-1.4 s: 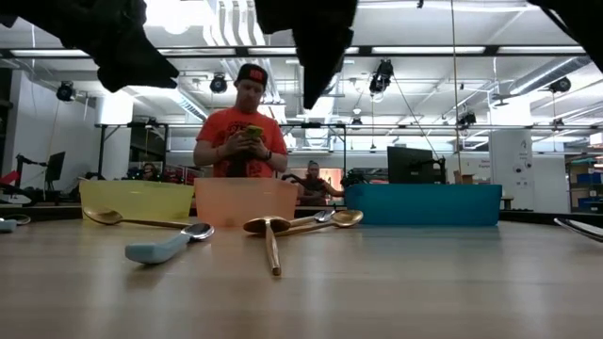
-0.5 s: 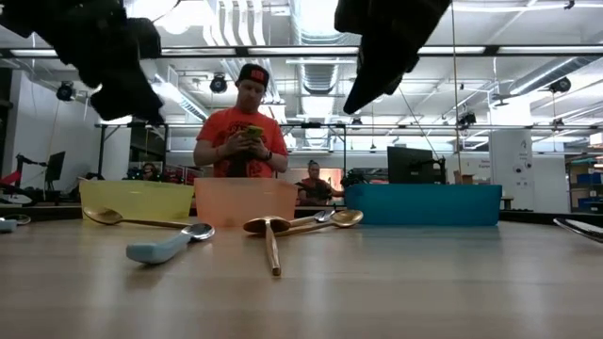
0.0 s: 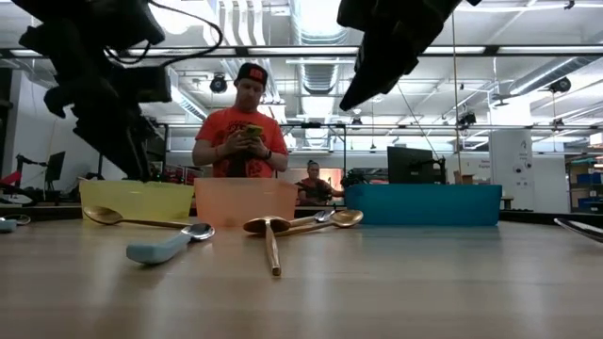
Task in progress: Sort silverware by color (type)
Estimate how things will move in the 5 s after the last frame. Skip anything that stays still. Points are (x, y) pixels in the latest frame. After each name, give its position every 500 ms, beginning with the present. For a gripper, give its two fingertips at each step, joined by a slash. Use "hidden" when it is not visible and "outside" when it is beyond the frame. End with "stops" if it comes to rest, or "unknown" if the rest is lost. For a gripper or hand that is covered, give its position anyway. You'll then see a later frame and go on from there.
gold spoon: (127, 219) (126, 220) (125, 220) (124, 220) (119, 219) (114, 218) (114, 218) (114, 218) (114, 218) (114, 218) (106, 222)
robot's left gripper: (147, 180)/(140, 179) (158, 203)/(152, 206) (175, 215)/(171, 218) (163, 225)/(156, 225) (133, 210)/(140, 203) (128, 187)/(147, 181) (119, 199)/(142, 196) (113, 204)/(136, 201) (107, 218)/(130, 217) (107, 220)/(124, 223) (107, 225)/(112, 226)
robot's right gripper: (342, 106)/(342, 106) (327, 93)/(327, 93) (321, 87)/(321, 87) (320, 86)/(320, 86) (312, 91)/(312, 91) (321, 106)/(321, 106) (336, 83)/(336, 83) stops

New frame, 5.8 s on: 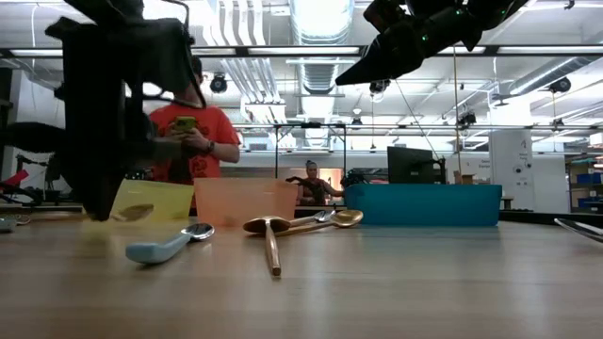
gold spoon: (100, 215) (115, 158) (151, 132) (132, 141) (124, 153) (124, 166) (127, 174) (133, 175) (135, 175) (135, 176) (130, 179)
robot's left gripper: (104, 215)/(104, 215) (140, 158)/(140, 158) (165, 131)/(165, 131) (143, 141)/(143, 141) (130, 162)/(130, 162) (131, 175)/(131, 175) (141, 178)/(141, 178) stops

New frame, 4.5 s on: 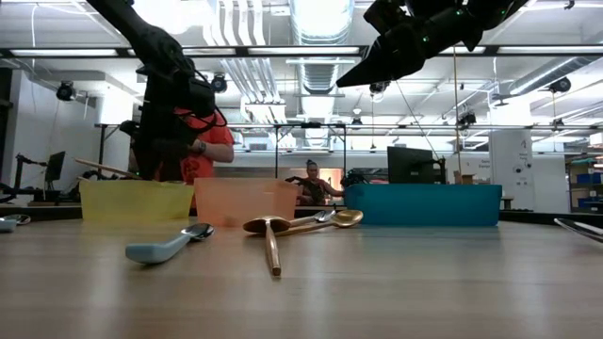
gold spoon: (135, 176) (130, 179) (126, 182) (127, 184) (129, 185) (130, 186) (131, 190) stops
robot's left gripper: (146, 179)/(146, 179) (145, 179)/(145, 179) (136, 187)/(136, 187) (143, 188)/(143, 188) (145, 188)/(145, 189) (149, 188)/(149, 189) (148, 188)/(149, 189) (146, 186)/(148, 187) (182, 144)/(186, 145) (224, 103)/(226, 102) (235, 90)/(237, 89)
robot's right gripper: (336, 84)/(336, 84) (336, 84)/(336, 84) (338, 87)/(338, 87) (338, 87)/(338, 87) (338, 87)/(338, 87) (338, 87)/(338, 87) (338, 87)/(338, 87) (338, 87)/(338, 87) (338, 87)/(338, 88) (356, 103)/(356, 104) (419, 118)/(419, 118)

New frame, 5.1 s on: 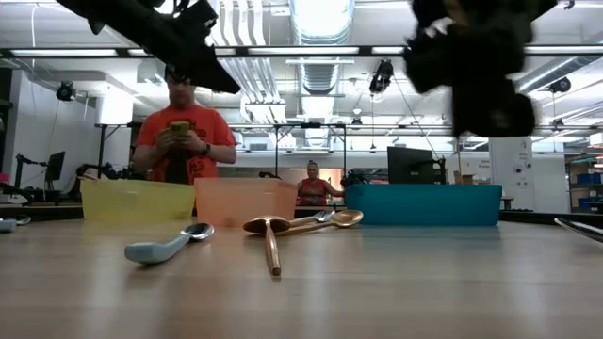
silver fork with wooden handle: (586, 231) (586, 231) (586, 231) (586, 231) (585, 231) (582, 233) (546, 213) (439, 161) (349, 127) (342, 132) (356, 135)
robot's left gripper: (235, 91)/(237, 90) (238, 89)/(239, 89) (244, 74)/(246, 75) (240, 83)/(241, 83) stops
robot's right gripper: (464, 134)/(464, 135) outside outside outside outside outside outside (416, 148)/(418, 149) (331, 121)/(332, 122) (330, 125)/(331, 125) (324, 117)/(325, 118)

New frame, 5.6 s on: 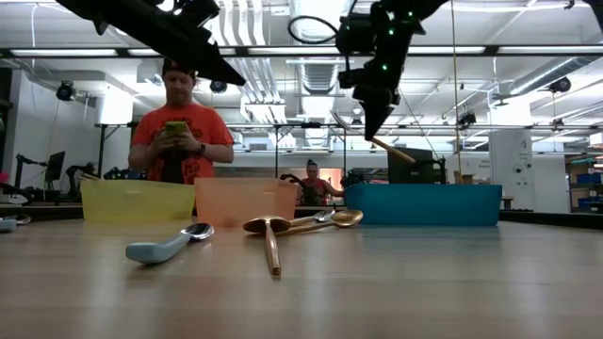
silver fork with wooden handle: (372, 138) (394, 144) (403, 152) (404, 169) hidden hidden hidden hidden hidden hidden hidden
robot's left gripper: (241, 82)/(242, 82) (227, 96)/(229, 98) (221, 100)/(224, 102) (222, 98)/(225, 100) (222, 98)/(225, 100) (221, 101)/(224, 103) (220, 101)/(223, 103) (220, 102)/(223, 104) (220, 102)/(223, 104) (220, 102)/(223, 104) (218, 82)/(221, 85)
robot's right gripper: (369, 140)/(369, 140) (398, 146)/(398, 146) (405, 153)/(405, 153) (402, 174)/(402, 174) (408, 190)/(408, 190) (412, 203)/(411, 203) (413, 207)/(412, 207) (411, 208)/(411, 208) (415, 215)/(415, 215) (414, 216)/(412, 216) (383, 193)/(384, 192)

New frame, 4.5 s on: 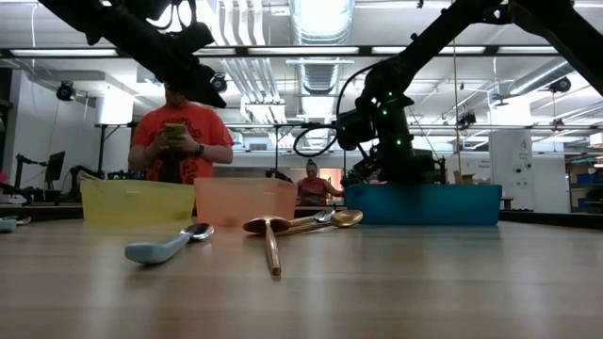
robot's left gripper: (220, 102)/(223, 104) (218, 82)/(221, 85) (198, 78)/(201, 80) (215, 49)/(215, 50) (222, 69)/(224, 72) (227, 60)/(229, 62) (232, 55)/(235, 57) (220, 61)/(223, 63) (213, 56)/(216, 58) stops
robot's right gripper: (414, 216)/(412, 216) (383, 193)/(384, 192) (374, 194)/(375, 194) (369, 193)/(369, 193) (366, 193)/(367, 193) (362, 200)/(362, 201) (360, 200)/(360, 200) (371, 211)/(372, 211) (361, 198)/(362, 198) (360, 211)/(360, 211) (366, 208)/(366, 208)

